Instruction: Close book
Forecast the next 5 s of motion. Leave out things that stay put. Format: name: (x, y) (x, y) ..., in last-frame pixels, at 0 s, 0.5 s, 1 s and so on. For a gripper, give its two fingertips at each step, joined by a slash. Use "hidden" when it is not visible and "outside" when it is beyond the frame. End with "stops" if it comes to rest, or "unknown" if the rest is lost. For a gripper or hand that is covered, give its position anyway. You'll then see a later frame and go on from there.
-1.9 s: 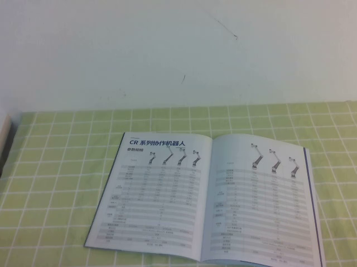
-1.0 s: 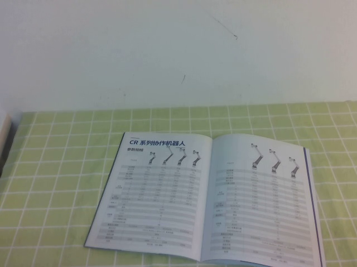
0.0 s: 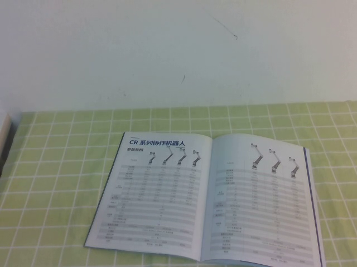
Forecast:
robot catalogue book with dark blue cover: (205, 199) (205, 199) (205, 199) (205, 199) (205, 199) (205, 199) (206, 199) (212, 196) (211, 194) stops
left gripper: outside (23, 161)/(25, 175) (74, 155)/(72, 166) (112, 167)/(109, 177) (121, 173)/(118, 181) (125, 175)/(120, 183) (126, 174)/(122, 183) (159, 174)/(154, 193) (206, 177)/(202, 194) (242, 177)/(239, 187) (213, 156)/(207, 166)
right gripper: outside outside (228, 186)/(235, 195) (237, 205)/(245, 214) (239, 209)/(247, 218) (238, 207)/(246, 217) (238, 207)/(246, 217) (238, 207)/(246, 217) (260, 175)/(265, 188) (275, 143)/(279, 159) (244, 148)/(255, 161)

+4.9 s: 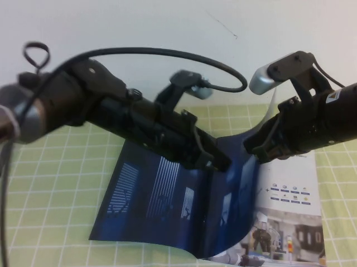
robot catalogue book with dark blue cover: (209, 194) (208, 196) (216, 194) (224, 193) (235, 194) (249, 198) (264, 202) (267, 202) stops
left gripper: (230, 161)/(224, 171) (146, 133)/(141, 145) (145, 145)/(141, 161) (145, 158)/(141, 178) (145, 159)/(141, 180) (145, 144)/(140, 162) (146, 129)/(140, 143) (69, 181)/(65, 233) (35, 202)/(28, 266) outside outside
right gripper: (244, 144)/(257, 157) (243, 164)/(251, 179) (249, 184)/(257, 196) (256, 204)/(263, 213) (259, 216)/(266, 224) outside outside outside outside outside outside

